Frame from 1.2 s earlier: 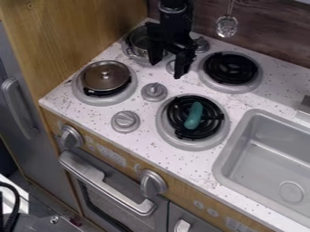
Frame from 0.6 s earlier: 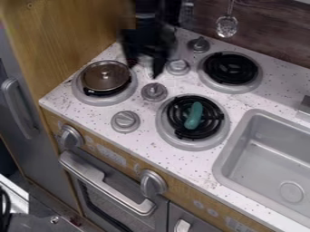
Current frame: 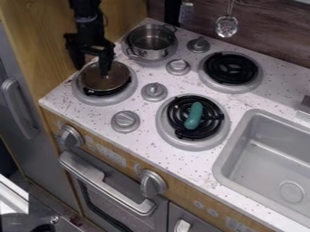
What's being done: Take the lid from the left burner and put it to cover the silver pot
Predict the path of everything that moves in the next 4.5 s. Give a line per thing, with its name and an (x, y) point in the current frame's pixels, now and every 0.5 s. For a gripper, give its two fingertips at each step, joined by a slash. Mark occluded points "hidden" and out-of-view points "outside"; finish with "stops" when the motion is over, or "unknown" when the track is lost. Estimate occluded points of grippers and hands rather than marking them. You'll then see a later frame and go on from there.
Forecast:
silver pot lid: (106, 76) (106, 76) (106, 77) (106, 77) (119, 52) (140, 34) (155, 29) (155, 32) (155, 34) (155, 35)
black robot gripper: (79, 69)/(104, 76) (86, 79)/(109, 85) (92, 79)/(109, 83) (99, 79)/(109, 81) (116, 56)/(125, 58) (139, 38)/(147, 40) (153, 33)/(161, 36) (149, 34)/(160, 38) (142, 30)/(160, 37) (137, 27)/(159, 36)

